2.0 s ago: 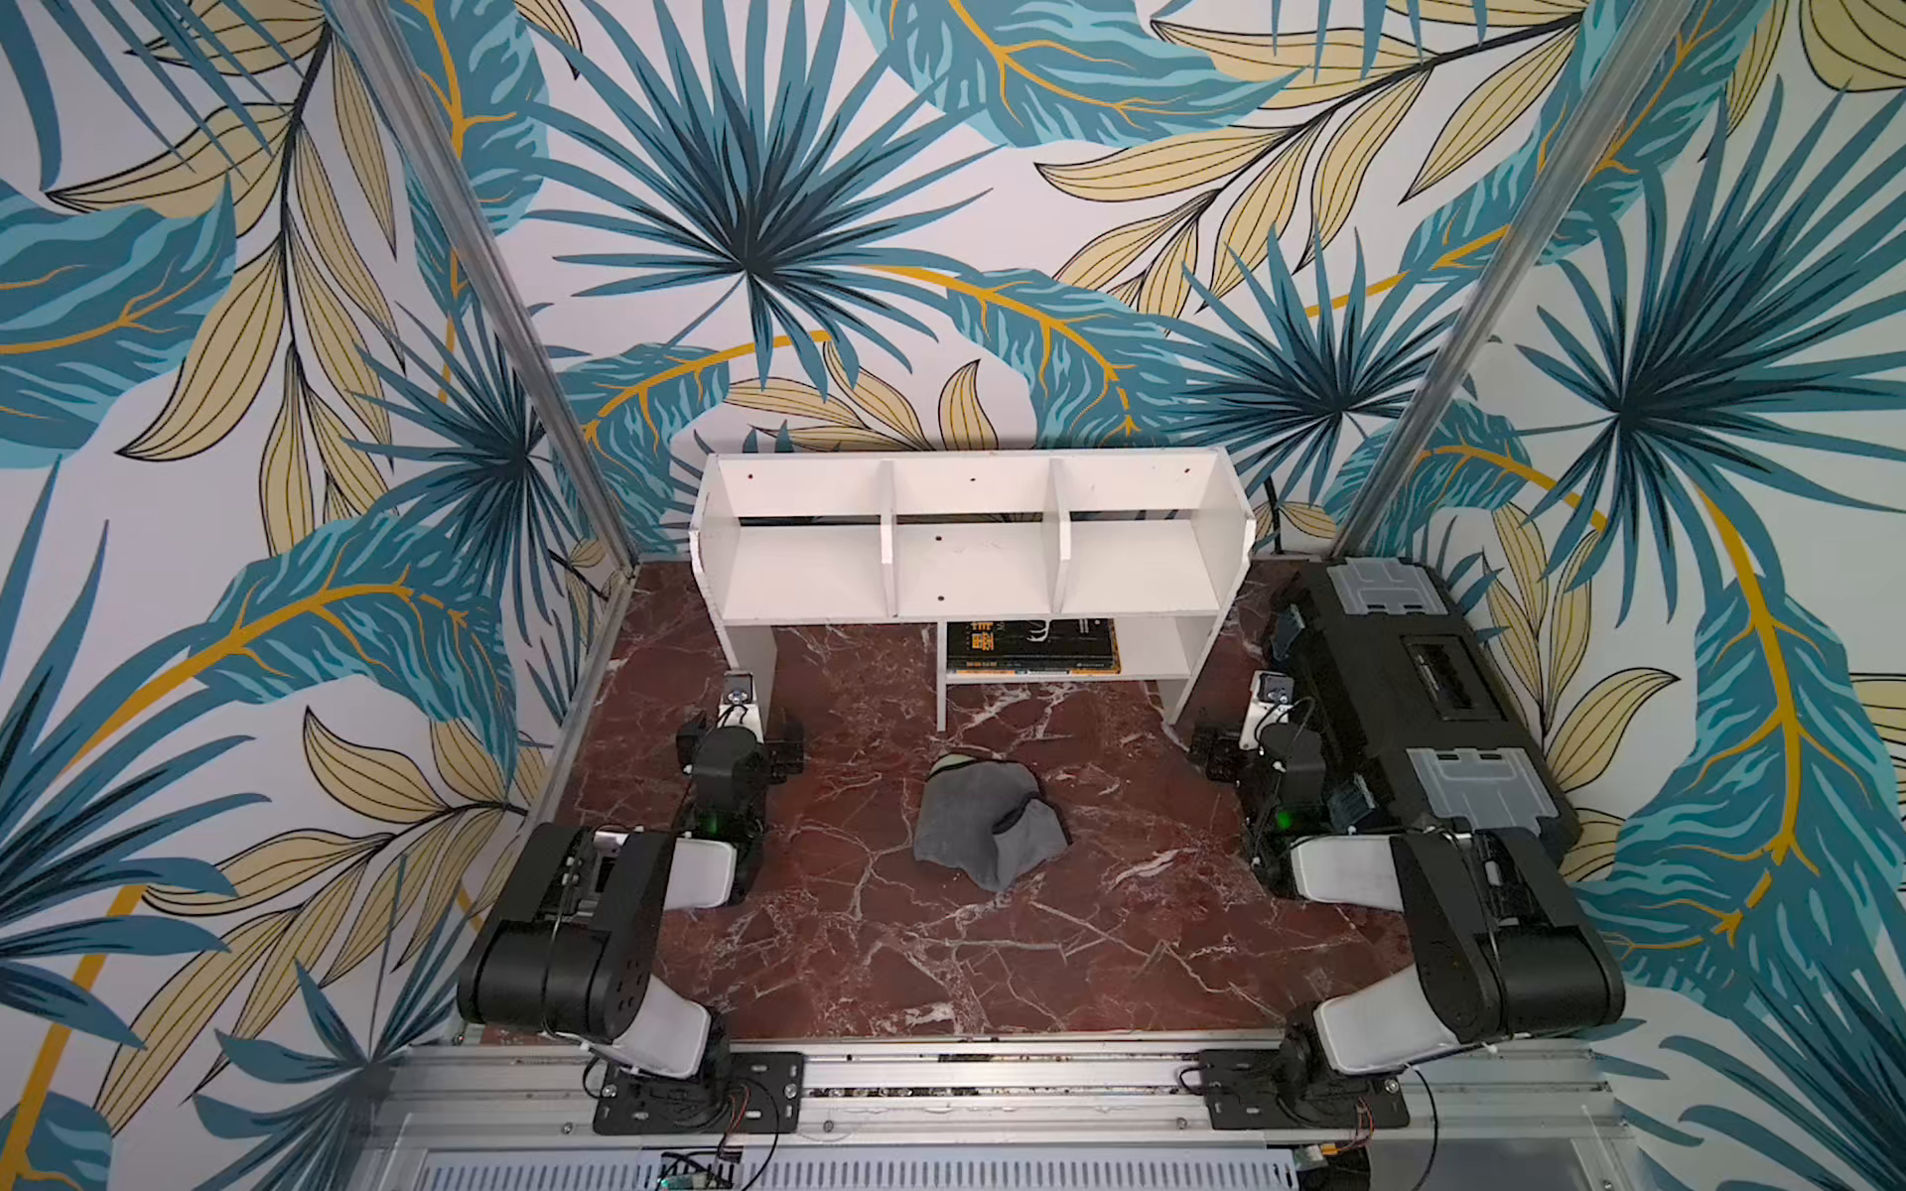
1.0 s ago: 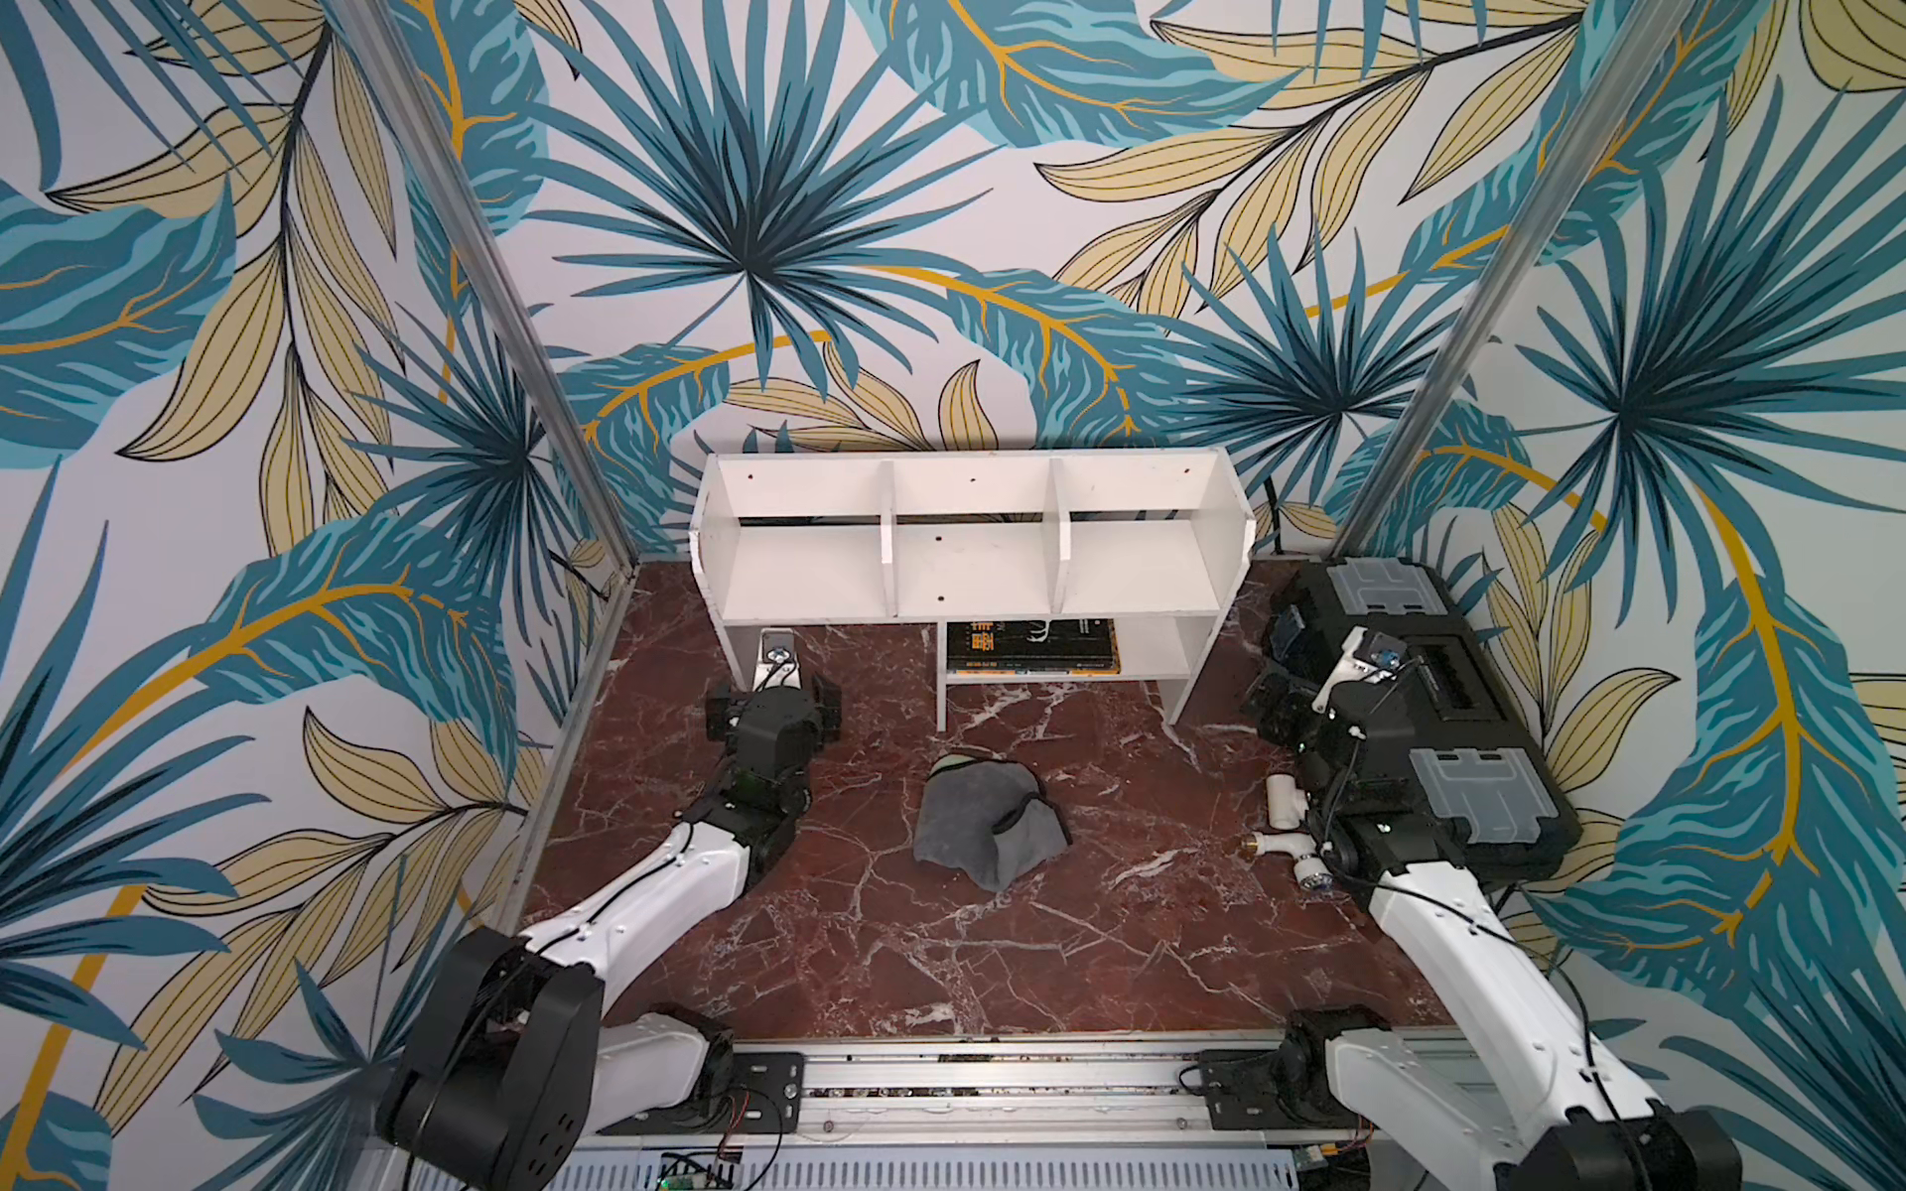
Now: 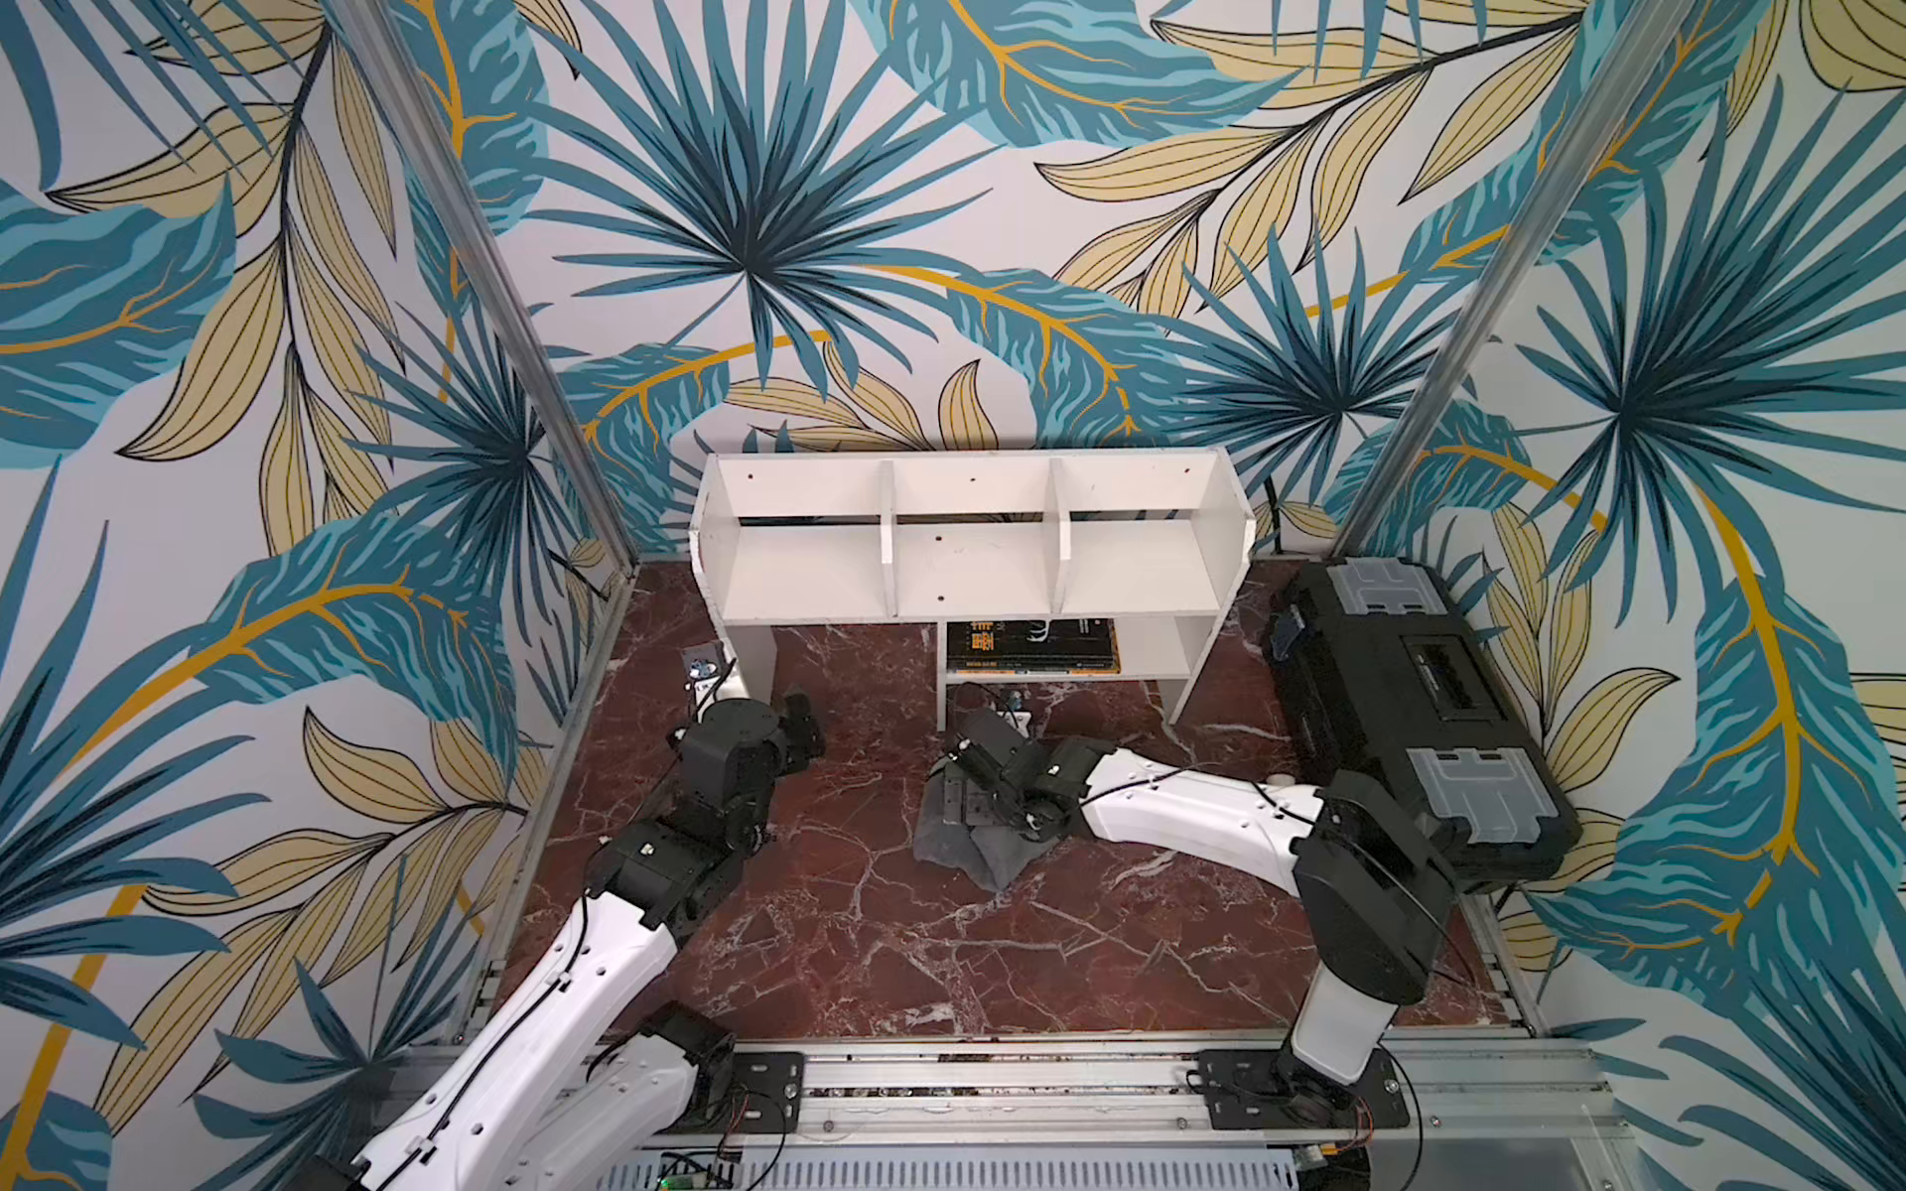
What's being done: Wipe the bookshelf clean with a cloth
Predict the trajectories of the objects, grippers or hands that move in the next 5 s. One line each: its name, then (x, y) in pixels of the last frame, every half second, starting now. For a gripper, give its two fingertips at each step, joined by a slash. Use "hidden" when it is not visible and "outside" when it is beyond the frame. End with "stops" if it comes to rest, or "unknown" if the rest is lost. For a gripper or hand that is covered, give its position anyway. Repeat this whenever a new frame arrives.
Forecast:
grey and green cloth: (986, 819) (988, 811) (1008, 785) (1010, 786) (997, 778) (976, 758) (966, 704) (1005, 701) (1071, 696) (1106, 709) (1206, 700)
robot's left gripper: (719, 709)/(799, 688) (721, 716)/(801, 695) (670, 577)/(765, 555) (644, 525)/(732, 504) (670, 520)/(752, 500) (643, 508)/(723, 487) (710, 546)/(731, 540) stops
robot's right gripper: (954, 792)/(1029, 792) (991, 828)/(1002, 828) (1014, 798)/(1019, 798) (1014, 798)/(1019, 798) (1007, 793)/(1012, 793) (984, 774)/(989, 773) (955, 688)/(960, 688) (972, 735)/(977, 735) (1057, 706)/(1061, 706) (1034, 713)/(1038, 714) (1225, 706)/(1230, 707)

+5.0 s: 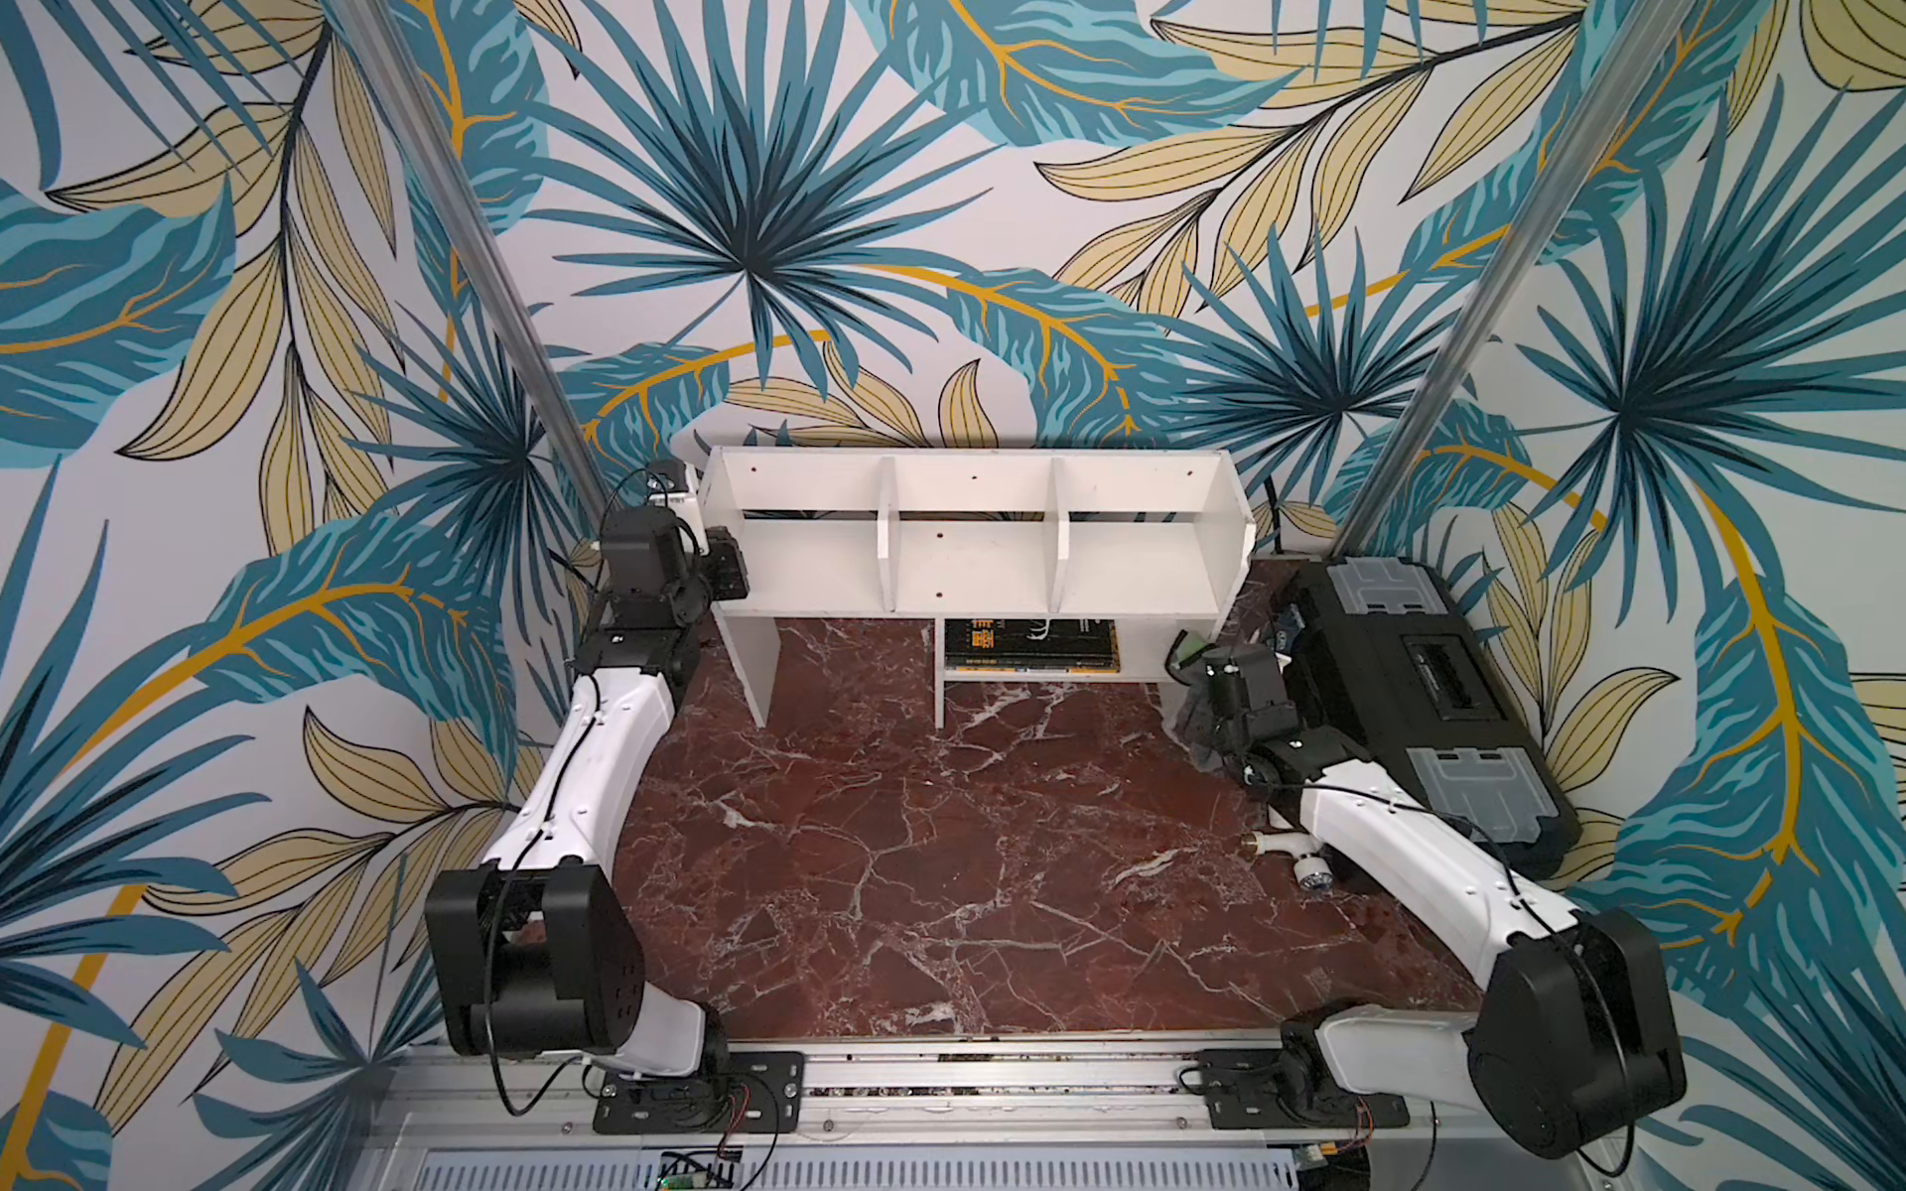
grey and green cloth: (1206, 700) (1114, 668) (1045, 660) (1151, 685) (1185, 730) (1194, 676) (1154, 687) (1012, 669) (948, 714) (934, 732) (911, 658)
robot's right gripper: (1225, 706)/(1230, 707) (1115, 654)/(1121, 654) (987, 647)/(992, 646) (1226, 667)/(1231, 668) (1193, 732)/(1198, 733) (1193, 707)/(1197, 708) (1183, 662)/(1188, 663) (1014, 640)/(1020, 640) (932, 679)/(937, 678) (935, 714)/(939, 714) (910, 642)/(915, 641)

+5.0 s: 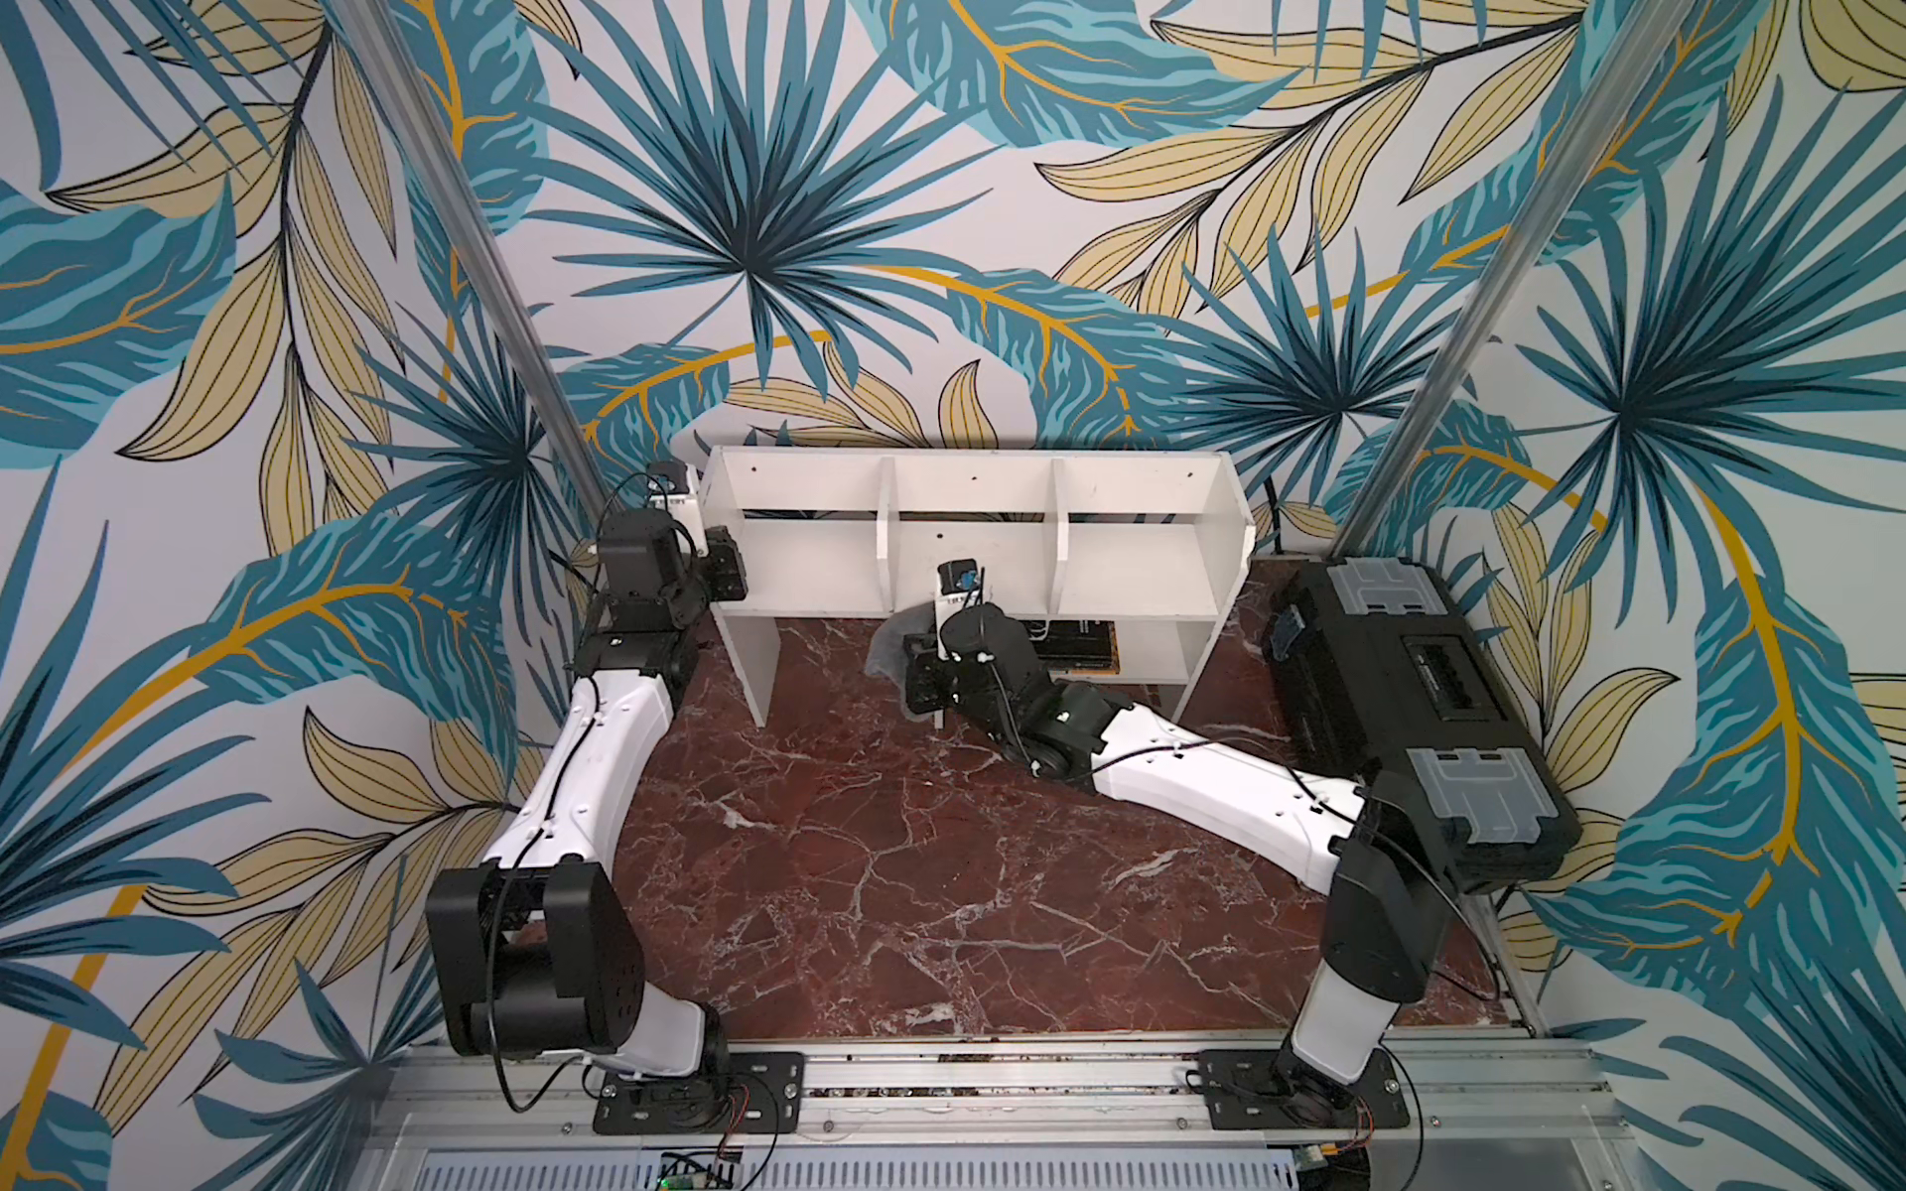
grey and green cloth: (911, 658) (795, 652) (748, 664) (745, 664) (734, 695) (736, 682) (739, 712) (739, 689) (814, 660) (912, 687) (921, 704)
robot's right gripper: (910, 642)/(915, 641) (797, 637)/(802, 636) (752, 660)/(757, 658) (750, 663)/(755, 662) (724, 674)/(729, 673) (750, 700)/(755, 698) (731, 680)/(736, 679) (742, 706)/(747, 704) (831, 641)/(837, 640) (929, 662)/(934, 662) (934, 734)/(938, 733)

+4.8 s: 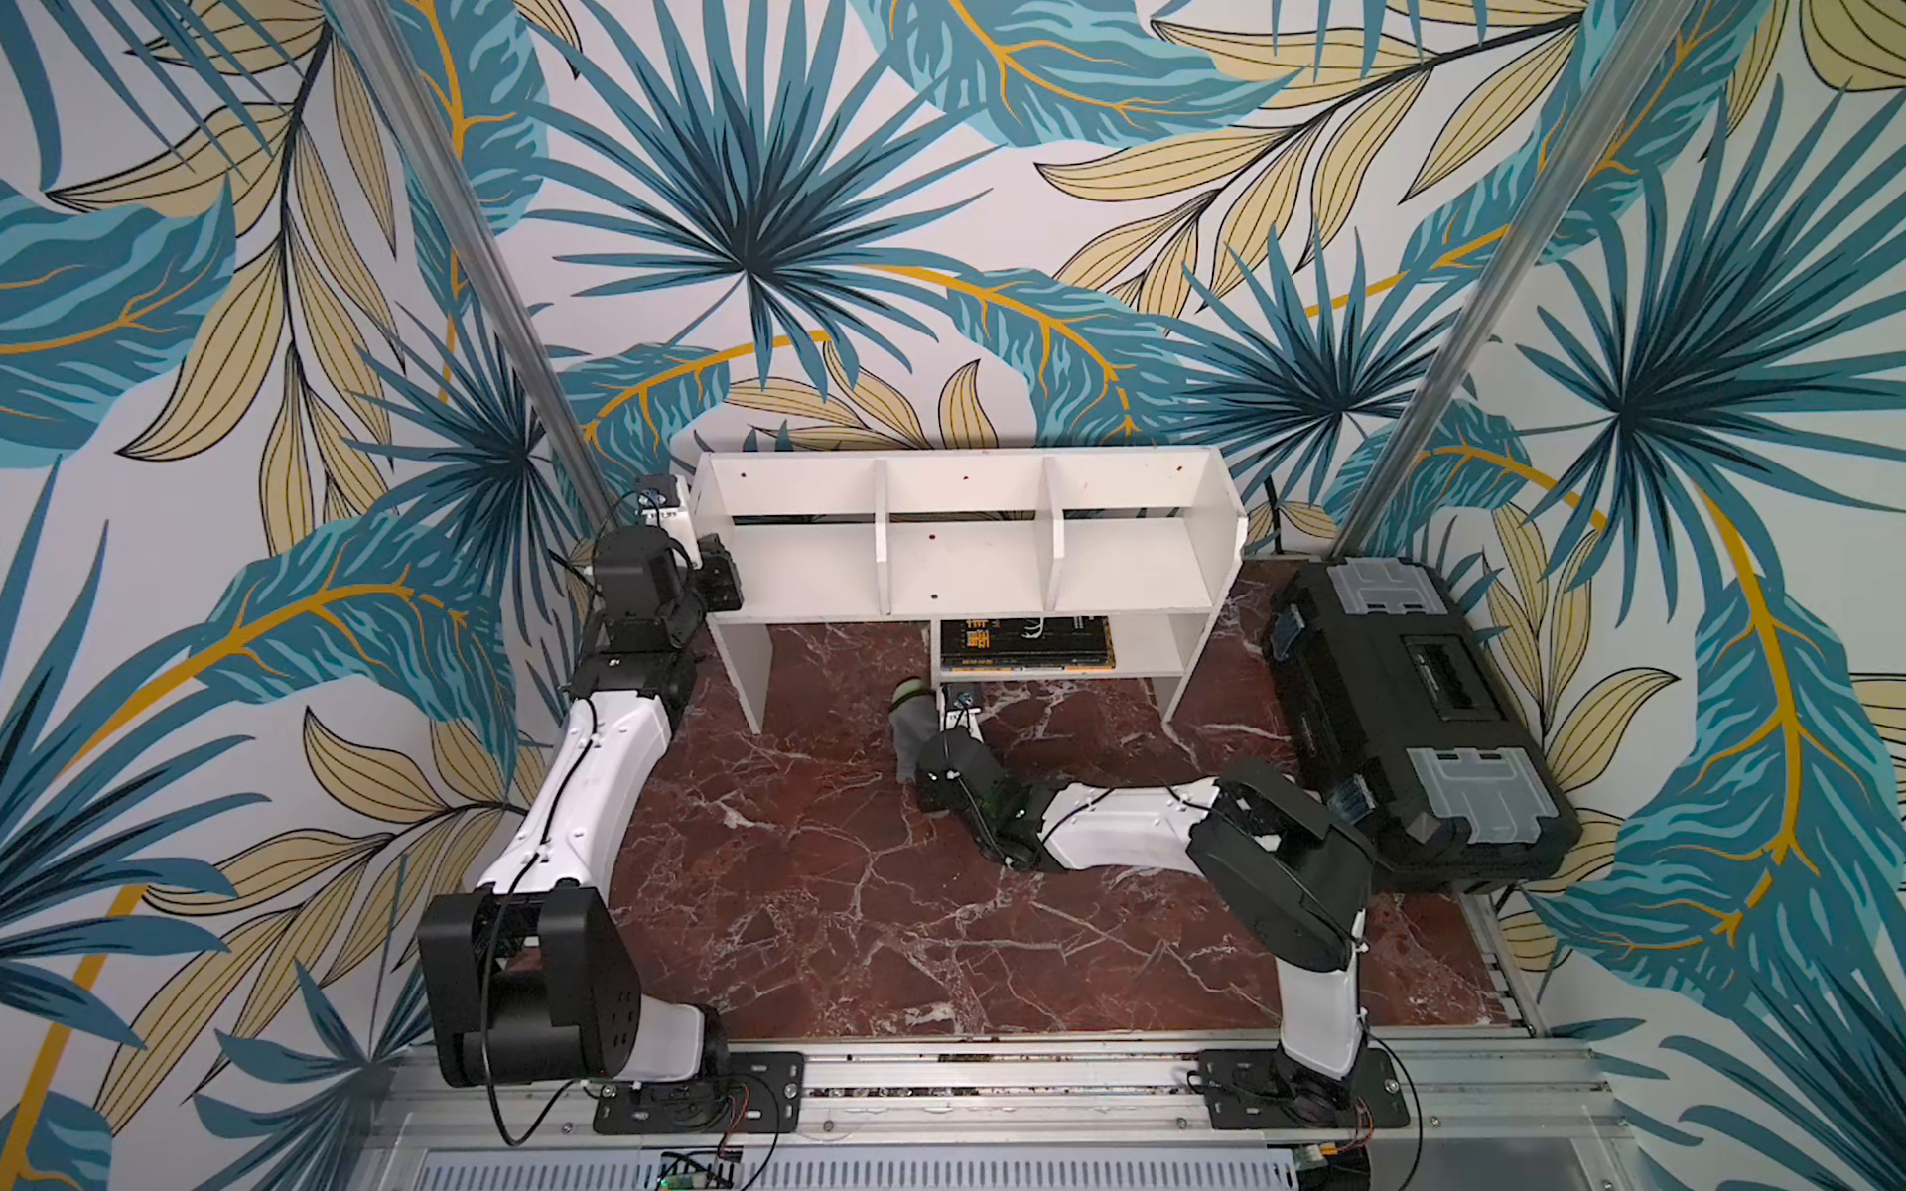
grey and green cloth: (917, 735) (927, 656) (1102, 634) (1176, 674) (1111, 719) (1002, 708) (1092, 594) (1143, 544) (1139, 575) (1126, 564) (1108, 561)
robot's right gripper: (933, 746)/(938, 745) (935, 636)/(940, 635) (1096, 642)/(1101, 642) (1203, 694)/(1208, 696) (1141, 718)/(1146, 719) (962, 722)/(966, 721) (1108, 585)/(1114, 585) (1147, 547)/(1153, 547) (1125, 563)/(1196, 570) (1144, 580)/(1151, 580) (1110, 575)/(1117, 575)

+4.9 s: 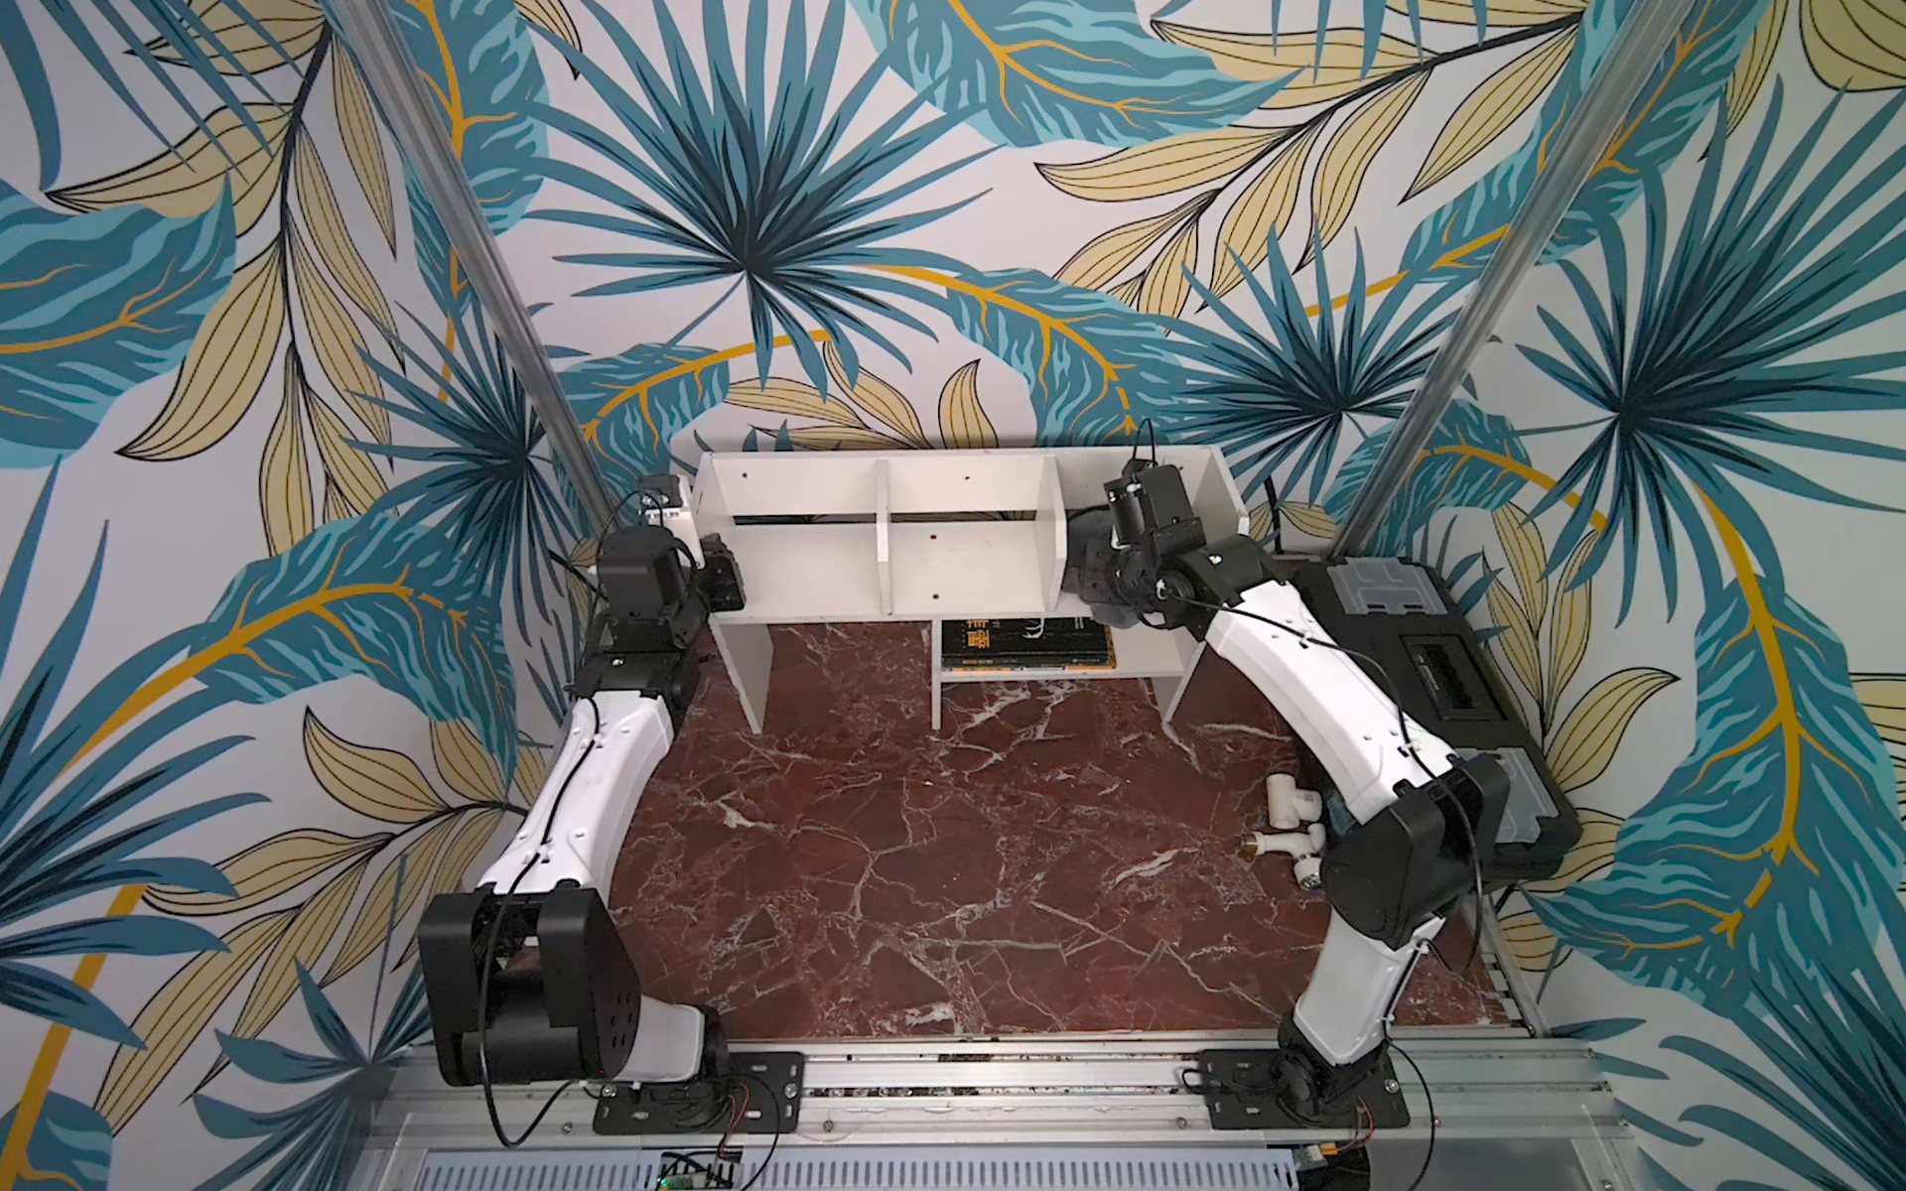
grey and green cloth: (1105, 566) (1130, 530) (1103, 468) (1178, 484) (1148, 526) (1129, 557) (1130, 555) (1133, 565) (1134, 588) (1059, 575) (1029, 574)
robot's left gripper: (709, 541)/(723, 540) (710, 541)/(723, 540) (710, 542)/(723, 540) (710, 541)/(723, 540) (710, 541)/(723, 540) (711, 541)/(724, 540) (711, 539)/(724, 538) (711, 539)/(724, 538) (693, 544)/(760, 531) (910, 522)/(958, 561) (999, 552)/(1024, 579)
robot's right gripper: (1102, 570)/(1109, 570) (1171, 539)/(1179, 540) (1100, 454)/(1108, 454) (1223, 462)/(1231, 462) (1163, 556)/(1171, 556) (1103, 570)/(1110, 570) (1146, 534)/(1154, 535) (1140, 597)/(1148, 597) (1148, 601)/(1155, 600) (1069, 571)/(1071, 570) (1040, 587)/(1041, 585)

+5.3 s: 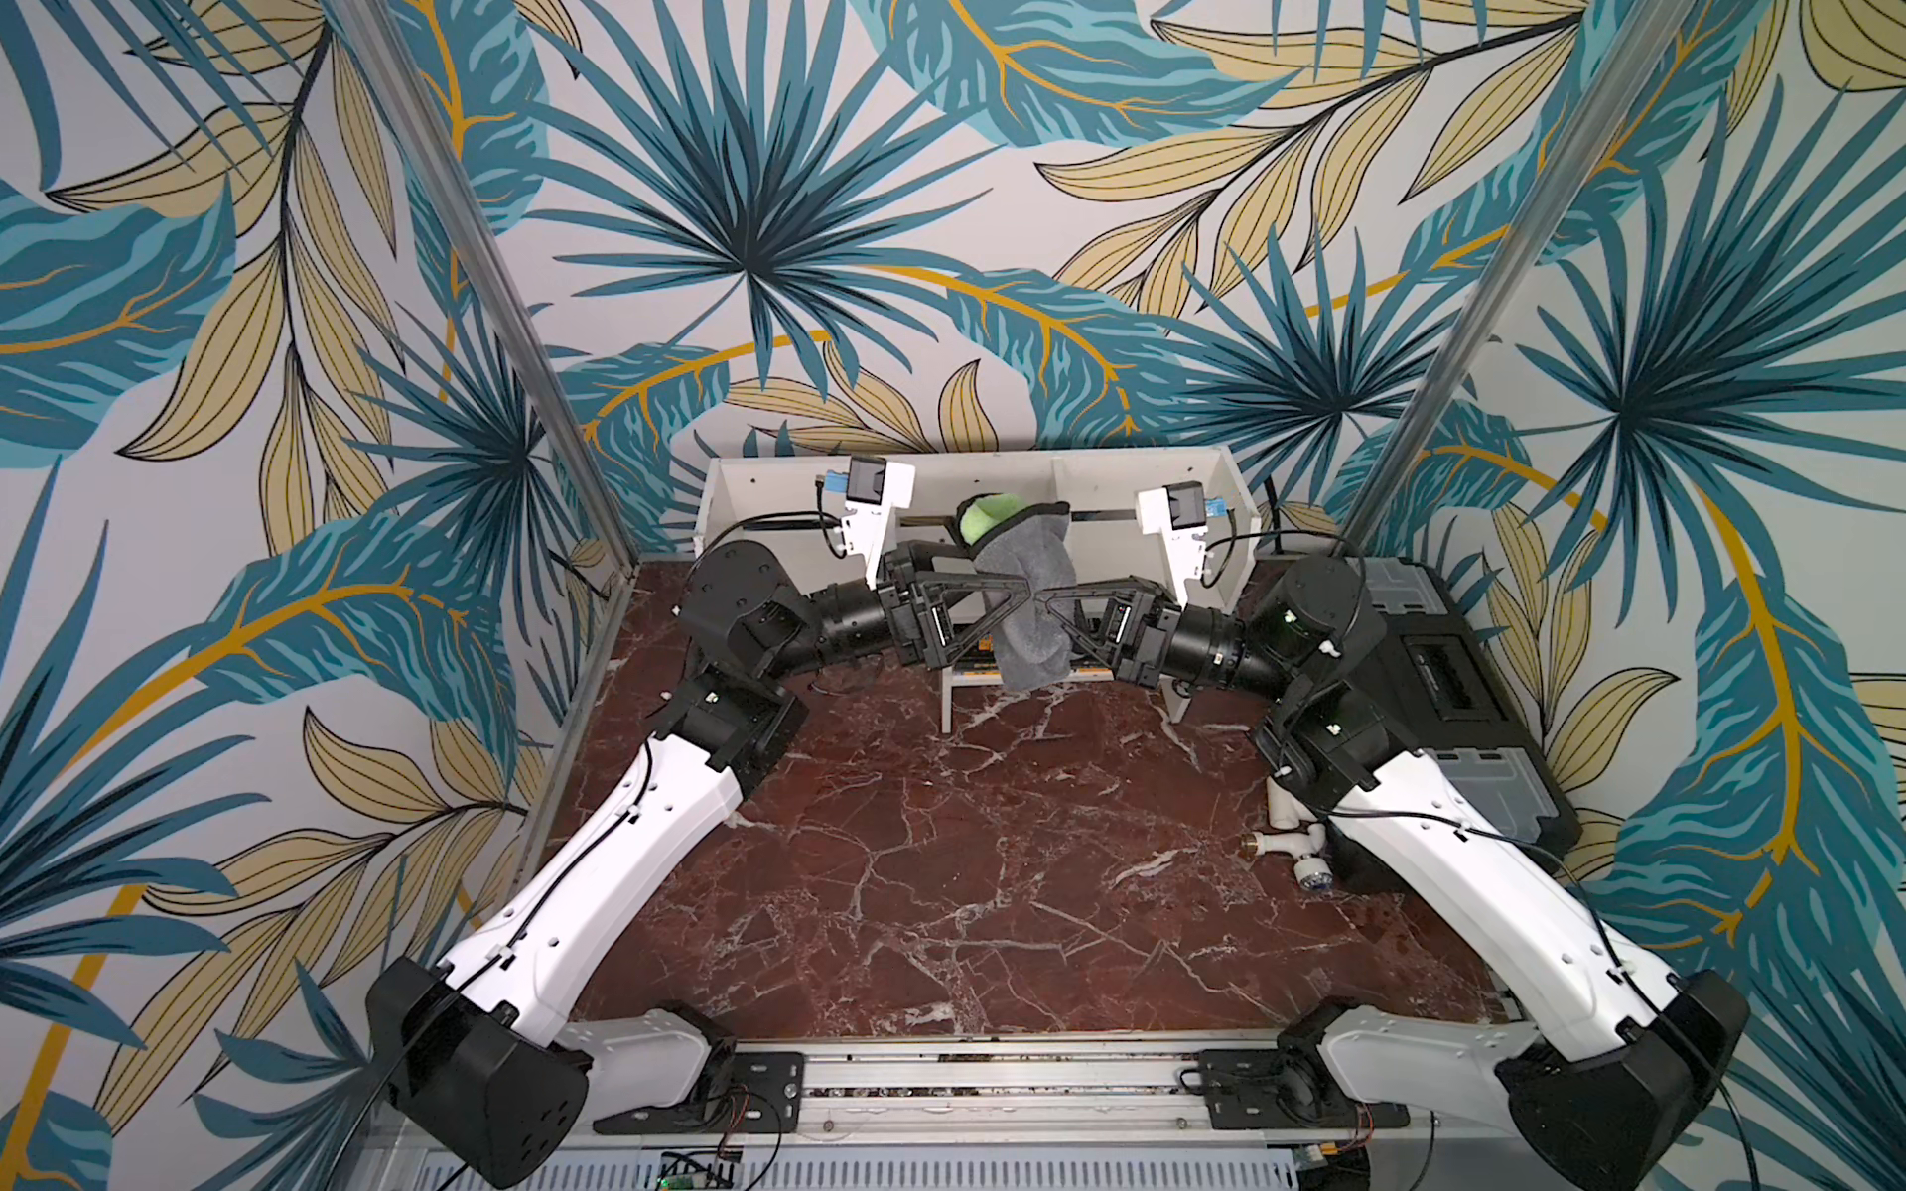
grey and green cloth: (1021, 584) (1020, 590) (1023, 583) (1014, 553) (1000, 515) (991, 533) (991, 552) (1003, 546) (991, 541) (967, 536) (1010, 527)
robot's left gripper: (1006, 558)/(1026, 587) (1003, 580)/(1027, 598) (988, 550)/(1014, 570) (1008, 558)/(1010, 560) (968, 486)/(975, 488) (982, 500)/(1004, 503) (945, 506)/(1022, 518) (938, 545)/(1016, 561) (993, 526)/(1000, 527) (941, 567)/(948, 569) (990, 517)/(997, 518)
robot's right gripper: (1031, 598)/(1032, 596) (1064, 601)/(1078, 591) (1053, 595)/(1054, 595) (1051, 593)/(1051, 589) (1197, 500)/(1267, 532) (1240, 538)/(1312, 560) (1245, 558)/(1258, 560) (1248, 561)/(1253, 562) (1231, 585)/(1232, 585) (1232, 605)/(1234, 605) (1226, 615)/(1228, 615)

